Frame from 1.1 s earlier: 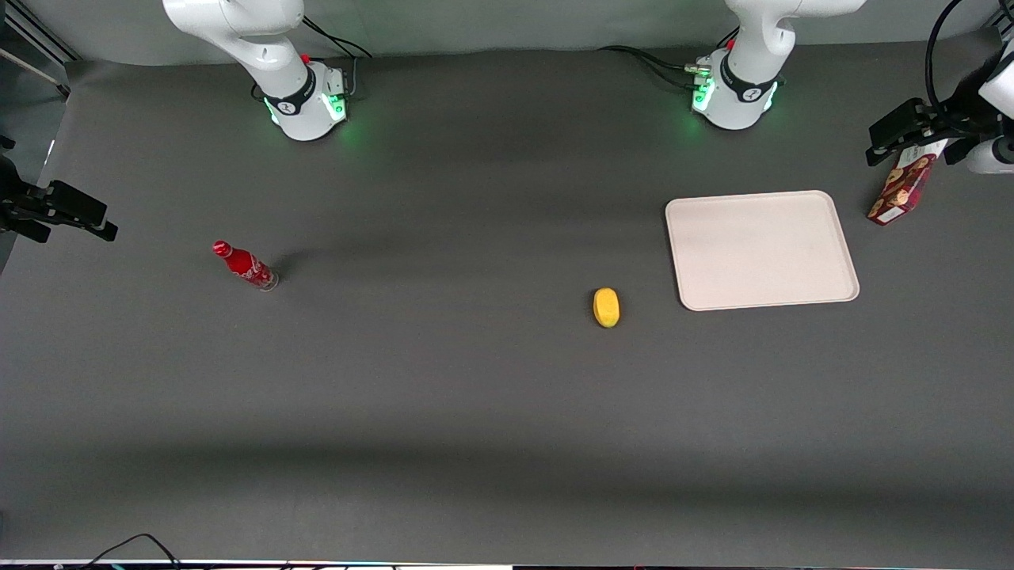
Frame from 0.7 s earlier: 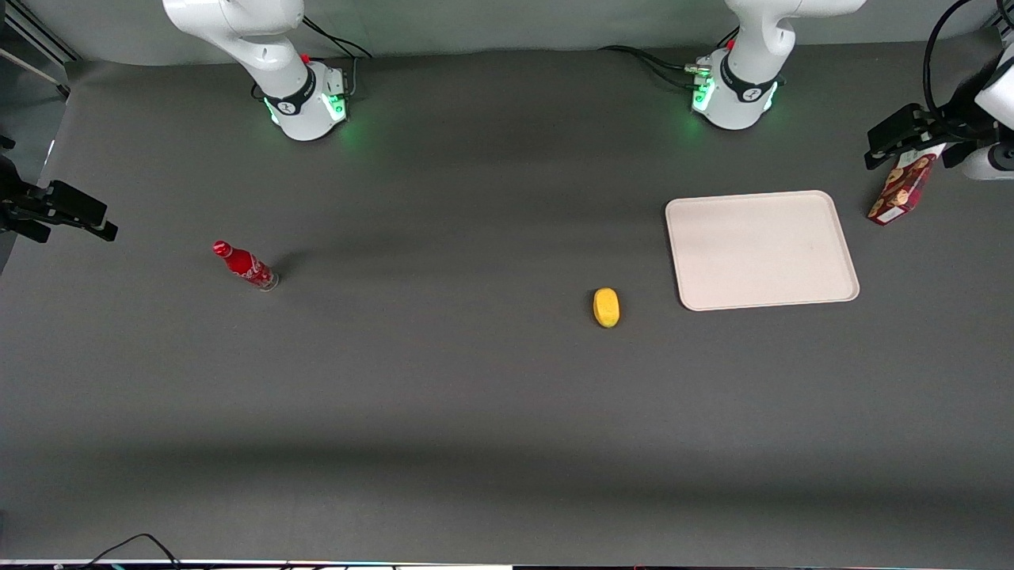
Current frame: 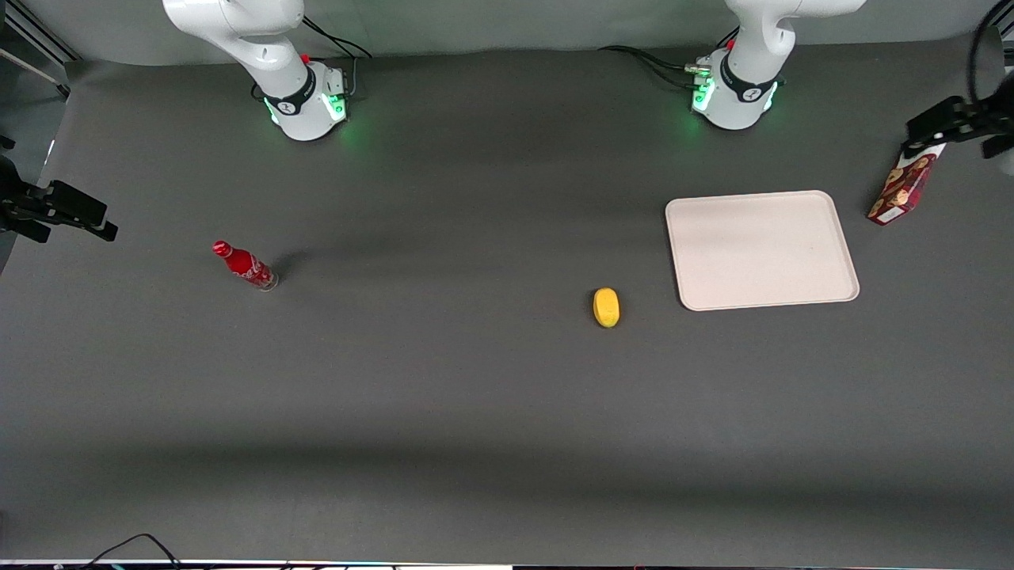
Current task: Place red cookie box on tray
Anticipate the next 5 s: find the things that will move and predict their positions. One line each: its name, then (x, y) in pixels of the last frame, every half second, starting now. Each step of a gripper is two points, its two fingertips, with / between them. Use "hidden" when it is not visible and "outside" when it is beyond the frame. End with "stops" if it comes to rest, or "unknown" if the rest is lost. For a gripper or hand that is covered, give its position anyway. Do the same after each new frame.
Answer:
red cookie box: (908, 174) (908, 174) (908, 174) (908, 174) (909, 174) (918, 175) (926, 176) (983, 185) (1010, 190) (974, 204) (915, 224)
right gripper: (903, 147)/(906, 157) (989, 133)/(986, 144) (983, 142)/(980, 151) (933, 138)/(931, 150) (914, 147)/(919, 157) (923, 148)/(926, 158) (932, 149)/(933, 160) outside outside outside (917, 222)/(918, 231)

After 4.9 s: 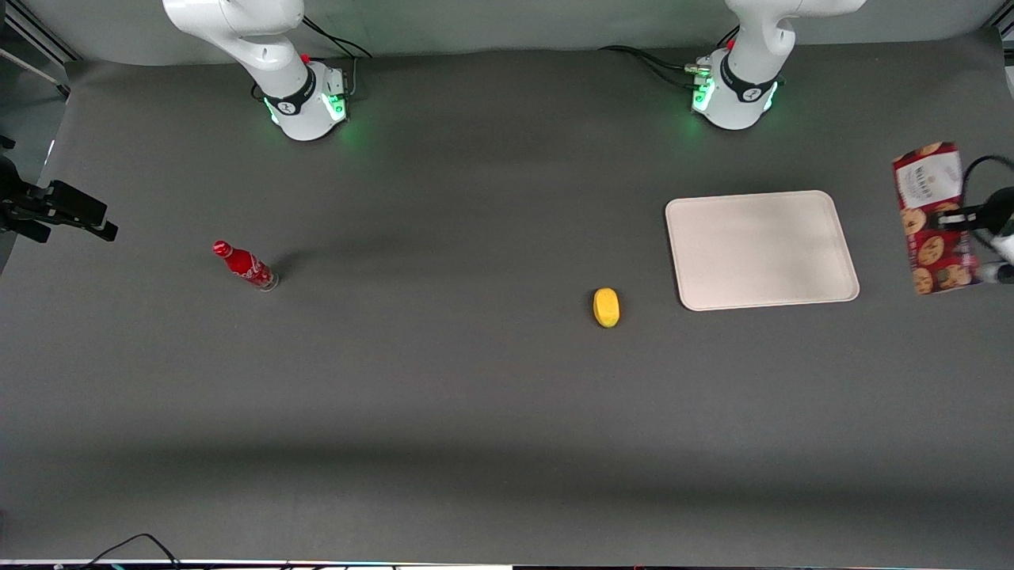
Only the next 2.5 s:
red cookie box: (935, 218) (867, 239) (841, 241) stops
right gripper: (938, 217)/(940, 226) (864, 234)/(864, 242) (835, 231)/(836, 239) (835, 230)/(836, 238) (865, 219)/(865, 231) (913, 195)/(913, 206)

